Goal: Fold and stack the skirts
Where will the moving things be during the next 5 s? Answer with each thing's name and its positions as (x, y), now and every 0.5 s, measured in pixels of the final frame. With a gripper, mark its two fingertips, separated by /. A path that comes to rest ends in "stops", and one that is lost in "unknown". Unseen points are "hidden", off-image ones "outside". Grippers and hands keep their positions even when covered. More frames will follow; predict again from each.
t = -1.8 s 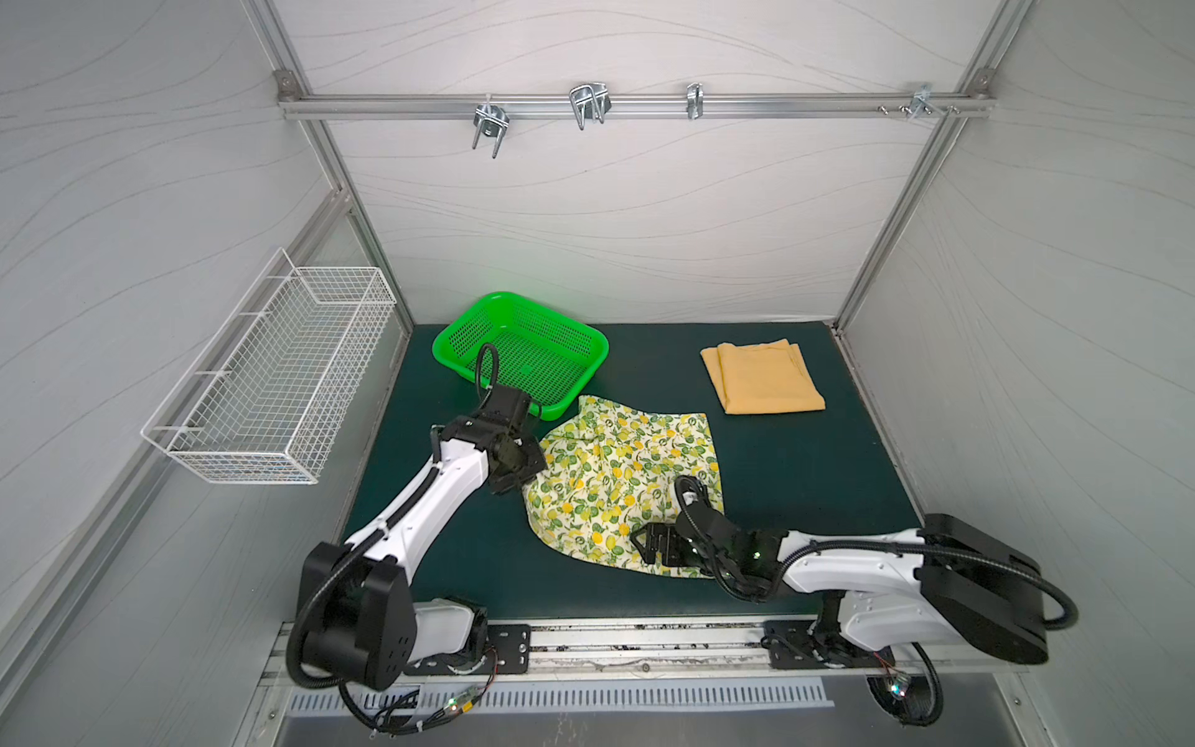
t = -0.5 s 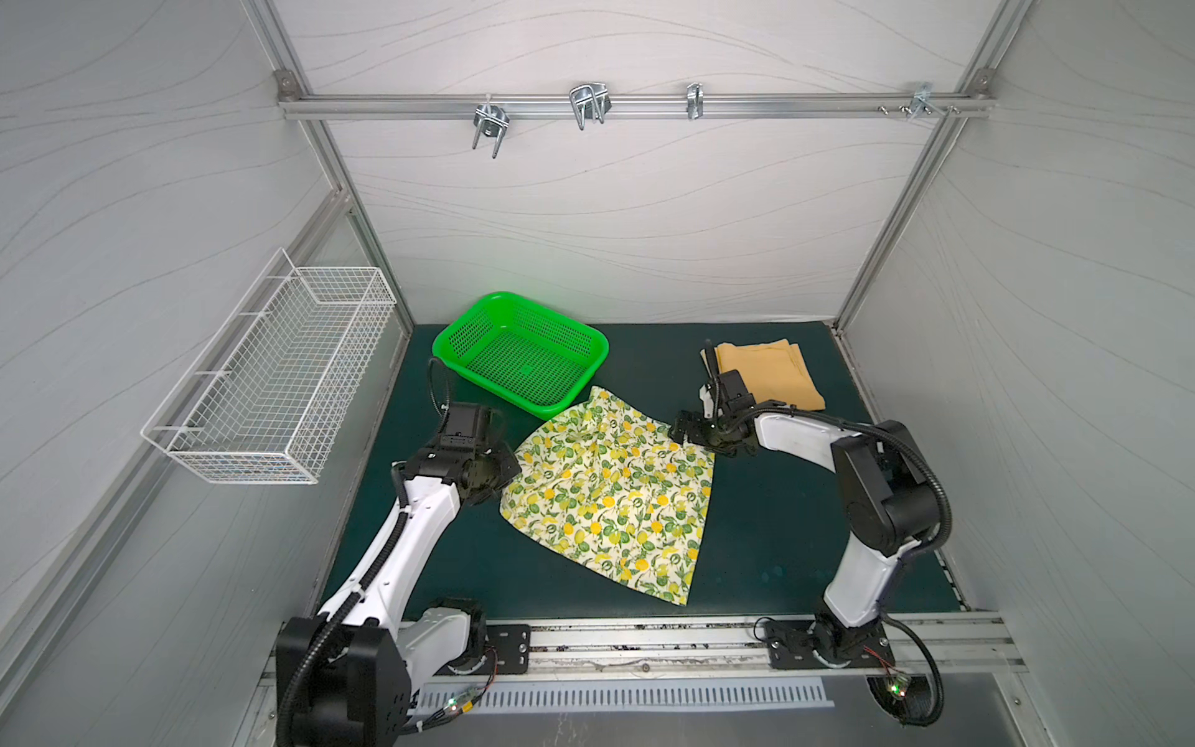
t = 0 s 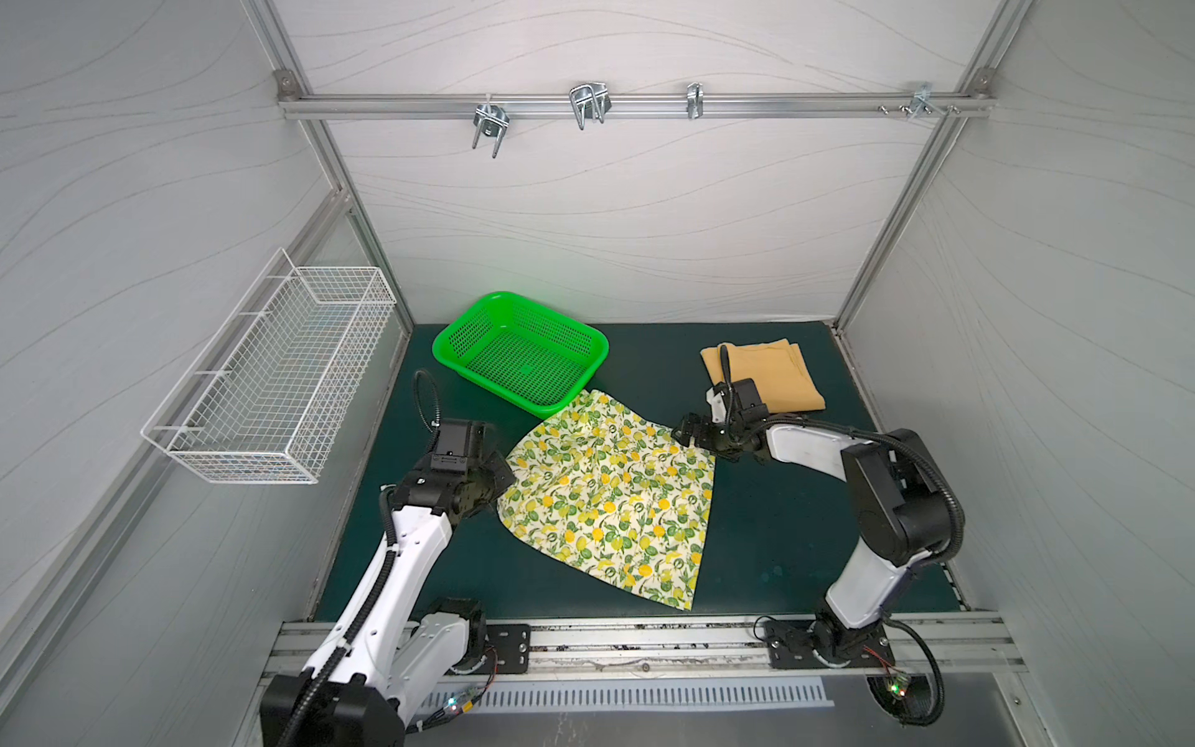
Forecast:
lemon-print skirt: (614, 495) (605, 508) (608, 509) (619, 485) (620, 465) (621, 460) (622, 459) (626, 463) (637, 470) (649, 471) (655, 469)
robot's left gripper: (499, 479)/(500, 479) (510, 481)/(511, 480) (569, 439)/(570, 439) (652, 403)/(653, 403) (631, 384)/(644, 380) (581, 408)/(625, 395) (561, 502)/(603, 487) (569, 494)/(609, 479) (589, 465)/(627, 452) (542, 467)/(581, 446) (523, 494)/(556, 471)
robot's right gripper: (672, 436)/(706, 448) (664, 463)/(696, 476) (661, 487)/(693, 500) (653, 518)/(688, 528) (658, 512)/(698, 518) (685, 440)/(724, 451) (659, 440)/(694, 451) (664, 456)/(697, 469) (679, 492)/(716, 503) (661, 484)/(700, 477) (638, 535)/(678, 513)

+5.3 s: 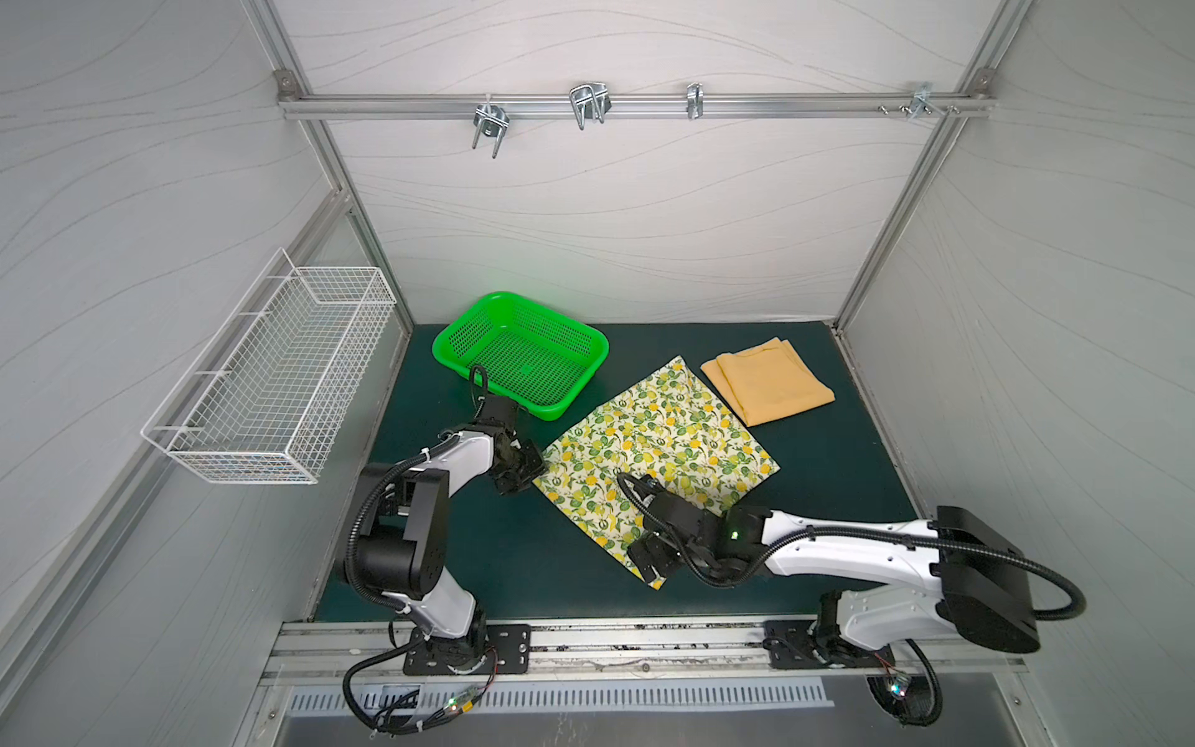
lemon-print skirt: (655, 469) (655, 463) (654, 458) (654, 456) (654, 456) (622, 453) (541, 486) (545, 462) (630, 455) (656, 458) (659, 459)
robot's left gripper: (532, 484)/(549, 471) (540, 470)/(541, 469) (543, 445)/(543, 445) (543, 437)/(544, 436) (543, 435)/(543, 434) (523, 402)/(524, 401) (481, 358)/(482, 358) (562, 314)/(563, 313) (669, 352)/(670, 351) (665, 357)/(681, 350) (617, 354)/(641, 343)
robot's right gripper: (630, 554)/(668, 525) (623, 587)/(655, 549) (620, 587)/(645, 558) (621, 579)/(635, 565) (630, 567)/(630, 566) (601, 553)/(601, 552) (538, 549)/(539, 548) (631, 476)/(632, 475) (727, 461)/(728, 461) (757, 454)/(761, 456) (772, 442)/(790, 462)

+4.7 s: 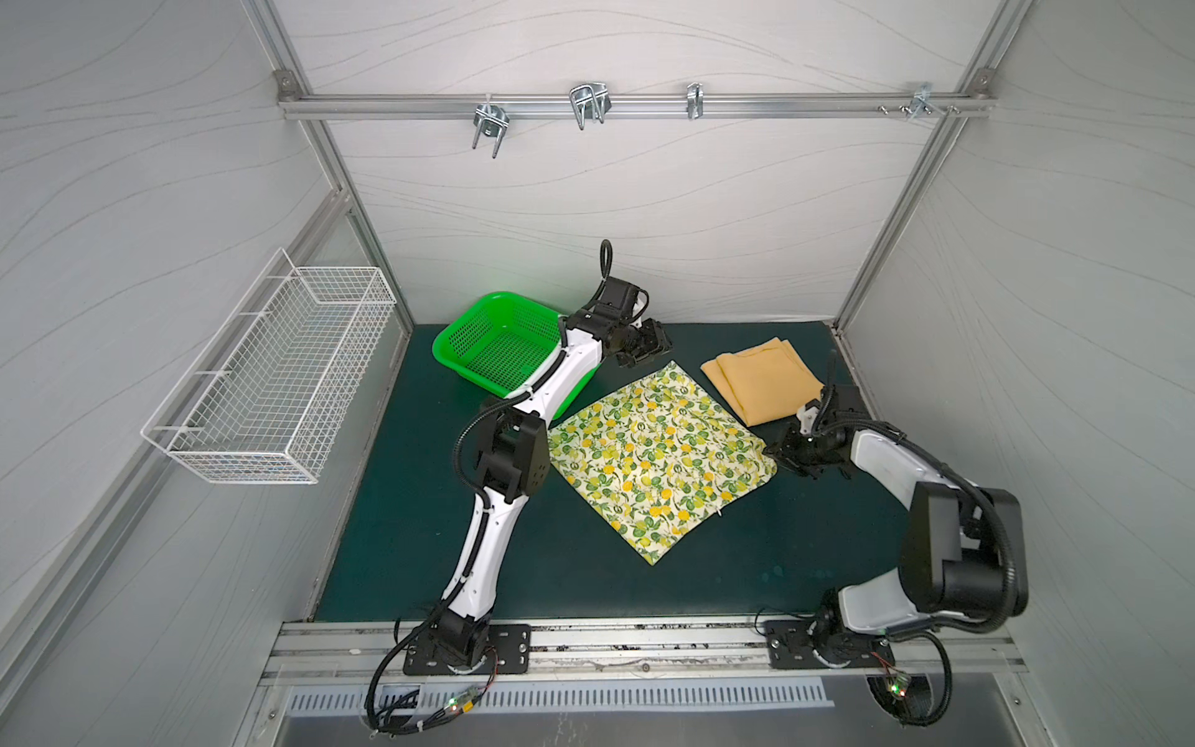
robot's left gripper: (654, 355)/(674, 345) (586, 377)/(617, 362) (518, 465)/(552, 439) (527, 474)/(548, 455) (530, 454)/(546, 441) (541, 442)/(545, 439) (541, 446)/(542, 445) (536, 435)/(537, 434) (529, 422)/(530, 421) (530, 404)/(531, 403) (529, 399)/(530, 398)
robot's right gripper: (763, 451)/(774, 459) (765, 424)/(796, 450) (689, 469)/(731, 465) (653, 523)/(693, 499) (629, 548)/(667, 515) (626, 557)/(664, 521) (627, 568)/(660, 534) (634, 564)/(655, 543) (620, 574)/(641, 548) (611, 576)/(631, 551) (602, 572)/(621, 549)

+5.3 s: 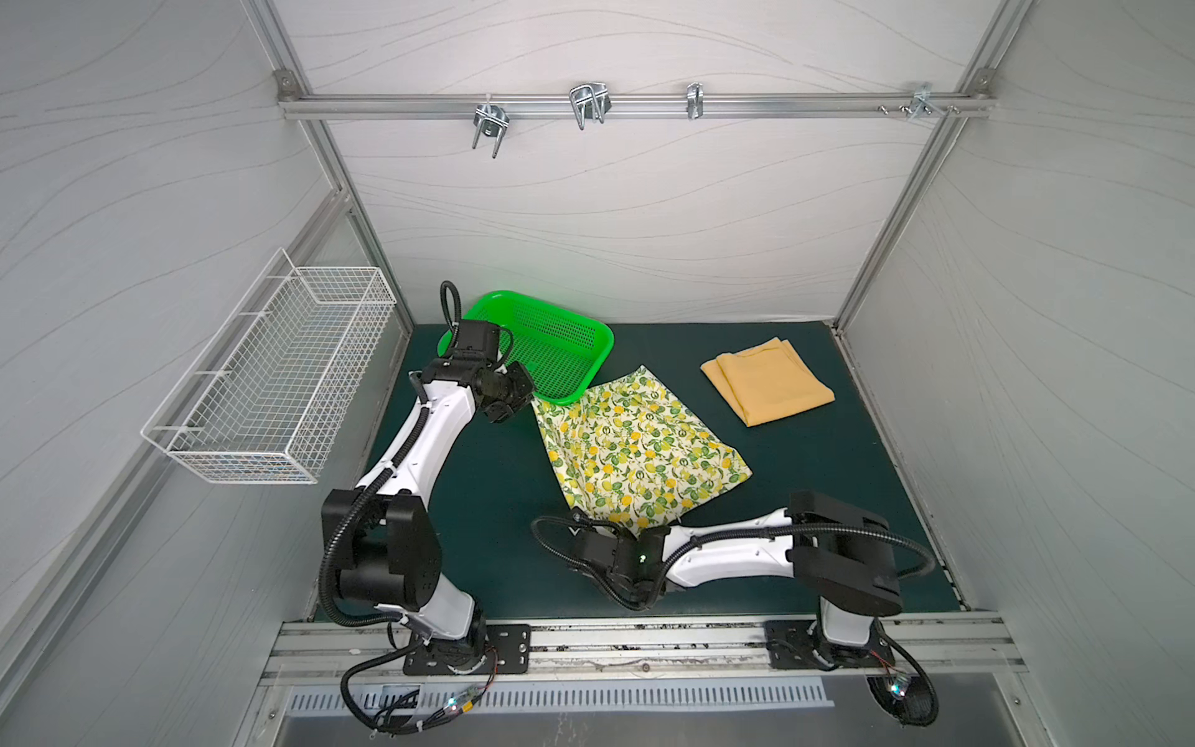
lemon-print skirt: (637, 452) (631, 450) (616, 452) (619, 458) (661, 421) (640, 451) (625, 480) (629, 488) (636, 484) (646, 482) (648, 480)
robot's left gripper: (530, 398)/(531, 397) (529, 391)/(530, 391) (524, 375)/(525, 374) (579, 341)/(580, 340) (614, 268)/(615, 267) (540, 406)/(541, 405) (499, 436)/(500, 435) (536, 415)/(537, 414) (588, 386)/(589, 385) (623, 385)/(624, 385) (628, 388)/(629, 388)
robot's right gripper: (592, 568)/(611, 546) (598, 556)/(604, 551) (590, 549)/(592, 548) (657, 446)/(659, 445) (715, 397)/(718, 396) (659, 512)/(661, 511) (612, 591)/(614, 590) (631, 581)/(633, 580) (682, 535)/(685, 535) (706, 532)/(709, 532) (718, 522)/(721, 523)

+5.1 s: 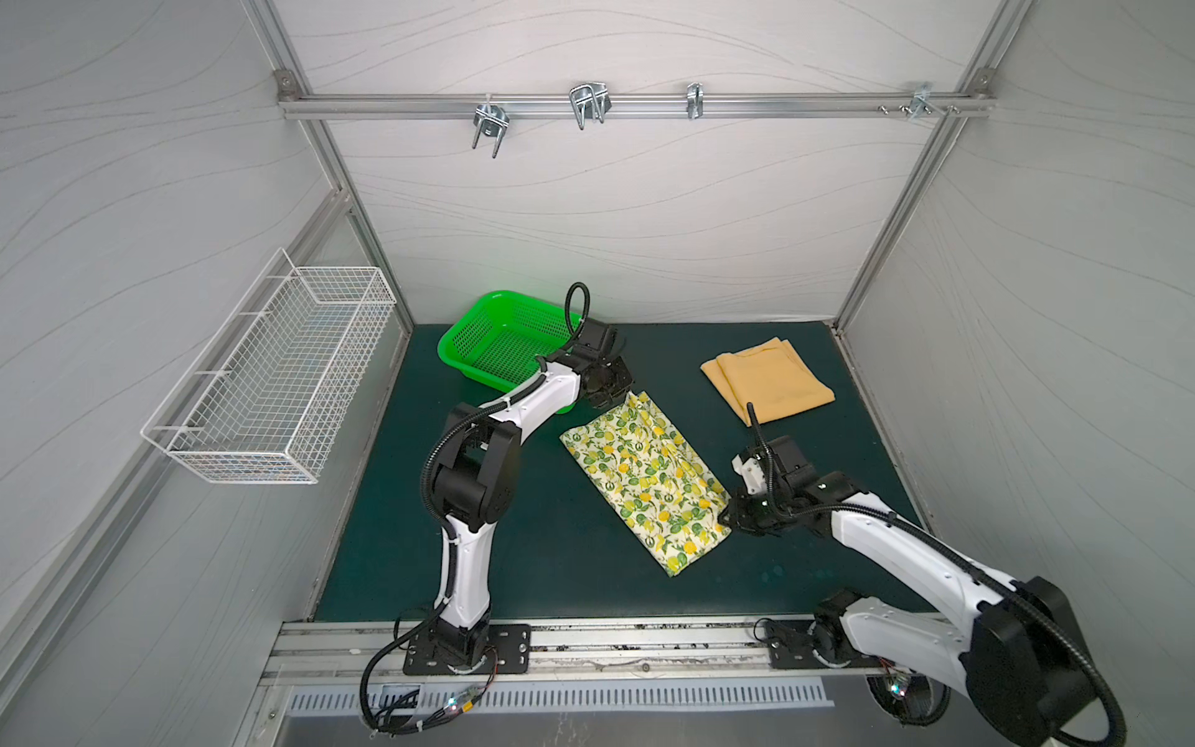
robot's left gripper: (628, 388)/(629, 388) (630, 383)/(631, 382) (631, 385)/(633, 384) (627, 388)/(638, 380) (601, 397)/(630, 380) (584, 440)/(621, 421) (572, 449)/(607, 429) (568, 460)/(603, 440) (565, 473)/(601, 453) (543, 446)/(574, 419) (545, 429)/(577, 403)
robot's right gripper: (719, 521)/(722, 522) (721, 515)/(724, 516) (721, 507)/(724, 508) (718, 506)/(730, 510) (718, 497)/(758, 508) (708, 520)/(749, 530) (704, 502)/(743, 517) (695, 478)/(732, 495) (699, 450)/(736, 464) (707, 481)/(745, 492) (706, 513)/(745, 524)

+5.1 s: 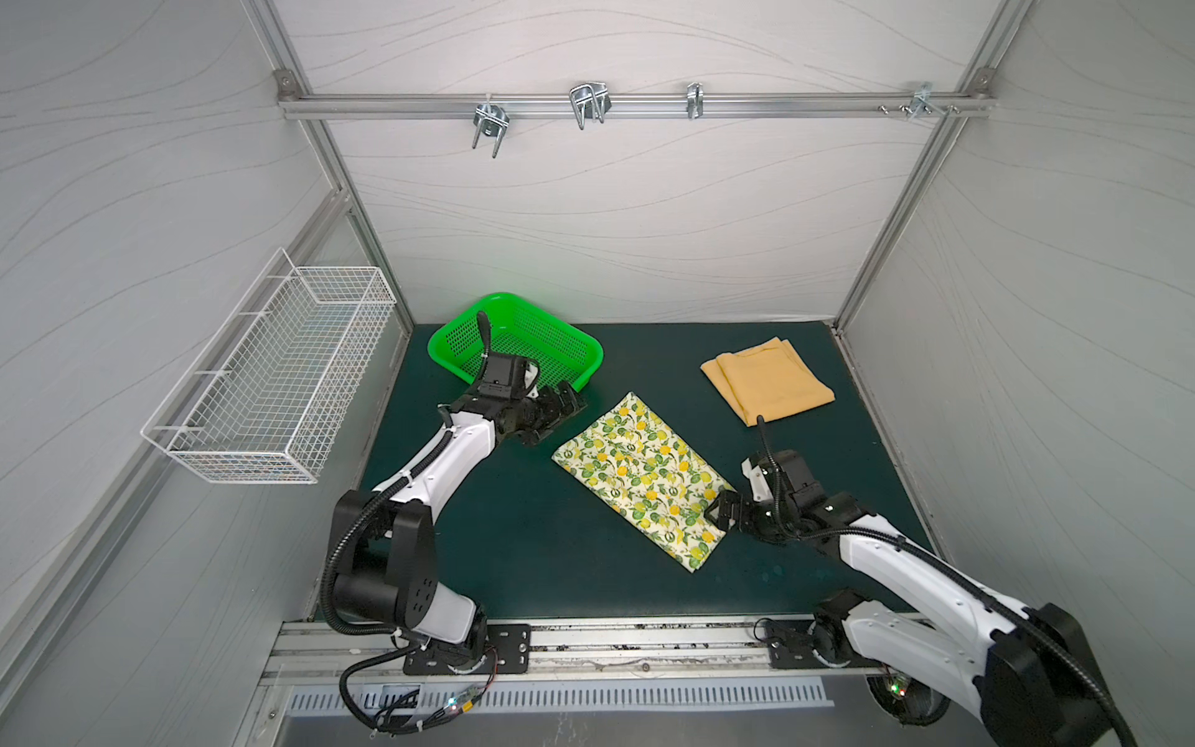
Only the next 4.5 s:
robot's left gripper: (554, 428)/(587, 404) (588, 456)/(623, 438) (585, 481)/(622, 464) (568, 513)/(606, 494) (581, 489)/(618, 471) (584, 492)/(622, 475) (602, 507)/(642, 494) (647, 519)/(689, 513) (692, 516)/(734, 513) (694, 517)/(734, 514)
robot's right gripper: (706, 515)/(745, 527) (704, 502)/(741, 518) (702, 483)/(739, 498) (695, 463)/(732, 474) (690, 459)/(726, 467) (683, 471)/(719, 480) (677, 463)/(713, 473) (670, 449)/(705, 458) stops

